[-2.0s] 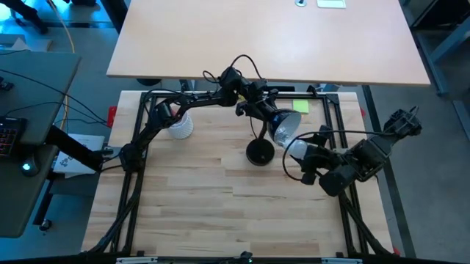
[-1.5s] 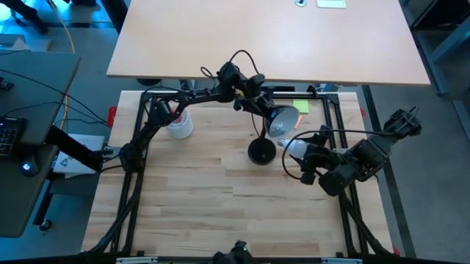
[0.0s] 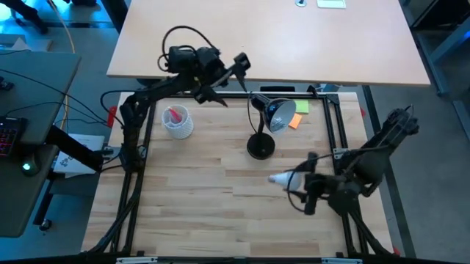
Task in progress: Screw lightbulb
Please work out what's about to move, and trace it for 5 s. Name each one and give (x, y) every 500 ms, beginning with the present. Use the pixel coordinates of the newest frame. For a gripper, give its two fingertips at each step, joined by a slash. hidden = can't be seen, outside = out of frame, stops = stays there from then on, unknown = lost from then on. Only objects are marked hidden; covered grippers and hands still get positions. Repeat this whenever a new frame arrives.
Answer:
white light bulb: (287, 180) (276, 189) (274, 185) (272, 187) (266, 178) (260, 166) (266, 165) stops
robot's left gripper: (247, 90)/(228, 103) (274, 103)/(266, 113) (254, 119)/(247, 132) (242, 166)/(235, 179) (242, 171)/(240, 185) (240, 170)/(238, 183) (248, 165)/(245, 180) (243, 168)/(240, 182) (243, 170)/(239, 184) (249, 159)/(246, 173) (256, 158)/(254, 172)
robot's right gripper: (283, 188)/(284, 172) (270, 200)/(269, 185) (273, 194)/(272, 178) (271, 194)/(271, 179) (258, 186)/(257, 172) (257, 175)/(256, 164) (262, 173)/(260, 163) stops

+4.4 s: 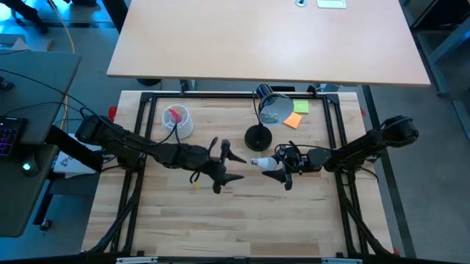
robot's left gripper: (247, 162)/(244, 176) (255, 158)/(253, 172) (258, 158)/(257, 170) (258, 159)/(257, 170) (257, 160)/(257, 167) stops
robot's right gripper: (261, 172)/(260, 162) (261, 172)/(260, 162) (261, 172)/(260, 162) (261, 172)/(260, 162) (261, 173)/(260, 162) (261, 172)/(260, 162) (261, 173)/(260, 162) (262, 173)/(260, 162) (261, 170)/(260, 160) (261, 174)/(259, 164) (263, 181)/(259, 171)

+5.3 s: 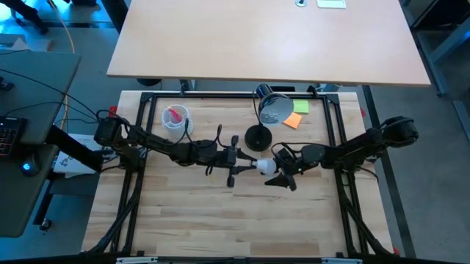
white light bulb: (264, 166) (264, 167) (251, 164) (245, 169) (245, 170) (245, 171) (247, 171) (263, 165) (286, 138) (283, 130) (284, 126)
robot's left gripper: (257, 161)/(256, 167) (257, 161)/(256, 167) (240, 154)/(239, 160) (236, 162)/(234, 168) (237, 163)/(235, 170) (236, 164)/(234, 171) (237, 165)/(235, 171) (245, 157)/(241, 167) (250, 144)/(249, 153) (244, 108)/(242, 116) (260, 96)/(254, 104)
robot's right gripper: (264, 183)/(260, 174) (268, 177)/(269, 167) (275, 174)/(279, 159) (264, 175)/(268, 158) (251, 182)/(254, 164) (244, 182)/(247, 164) (245, 179)/(247, 164) (264, 175)/(269, 160) (284, 141)/(290, 128) (283, 131)/(289, 118) (280, 133)/(285, 120)

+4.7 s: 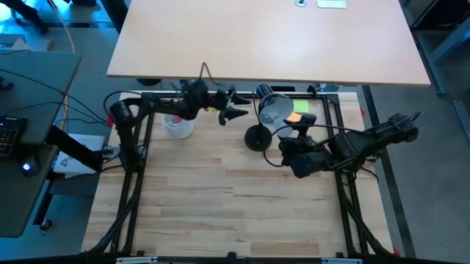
white light bulb: (282, 127) (285, 125) (281, 125) (280, 126) (279, 127) (275, 129) (275, 117) (274, 114) (273, 112) (274, 110) (276, 108)
robot's left gripper: (250, 102)/(248, 111) (266, 100)/(256, 106) (272, 105)/(259, 114) (270, 103)/(257, 112) (269, 103)/(256, 113) (265, 97)/(252, 107) (266, 100)/(252, 110) (266, 100)/(253, 109) stops
robot's right gripper: (279, 134)/(284, 121) (280, 131)/(286, 118) (276, 131)/(283, 117) (276, 130)/(283, 117) (275, 133)/(282, 119) (272, 136)/(278, 123) (270, 122)/(278, 109) (265, 112)/(272, 100) (265, 112)/(271, 99) (266, 113)/(269, 101) (265, 103)/(274, 94)

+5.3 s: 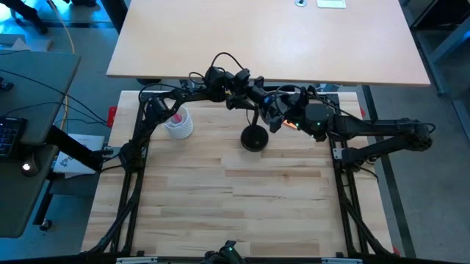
robot's right gripper: (264, 102)/(274, 93) (262, 108)/(273, 95) (264, 112)/(274, 97) (275, 117)/(285, 101) (279, 124)/(284, 108) (280, 120)/(279, 113) (279, 114)/(278, 105) (277, 113)/(277, 102) (275, 113)/(279, 101) (277, 102)/(285, 95) (274, 105)/(283, 96)

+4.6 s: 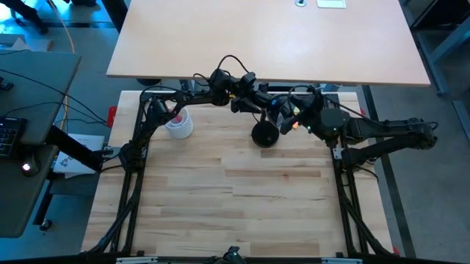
white light bulb: (283, 113) (283, 112) (305, 147) (334, 194) (313, 214) hidden (332, 205) (334, 199) (332, 197) hidden hidden
black desk lamp: (272, 117) (272, 117) (271, 115) (269, 112) (269, 112) (272, 114) (273, 115) (272, 112) (271, 112) (269, 113) (268, 108)
robot's left gripper: (274, 105)/(261, 113) (274, 105)/(261, 113) (272, 102)/(260, 110) (268, 95)/(257, 102) (269, 96)/(257, 102) (271, 100)/(259, 107) (270, 108)/(259, 112) (263, 92)/(254, 95) (264, 94)/(254, 99) (254, 108)/(244, 117) (251, 119)/(248, 130)
robot's right gripper: (276, 101)/(285, 95) (273, 106)/(284, 96) (277, 115)/(287, 102) (294, 149)/(300, 136) (307, 195)/(307, 180) (306, 232)/(310, 218) (302, 221)/(307, 208) (305, 220)/(311, 208) (327, 212)/(332, 199) (328, 201)/(332, 187) (327, 200)/(332, 187)

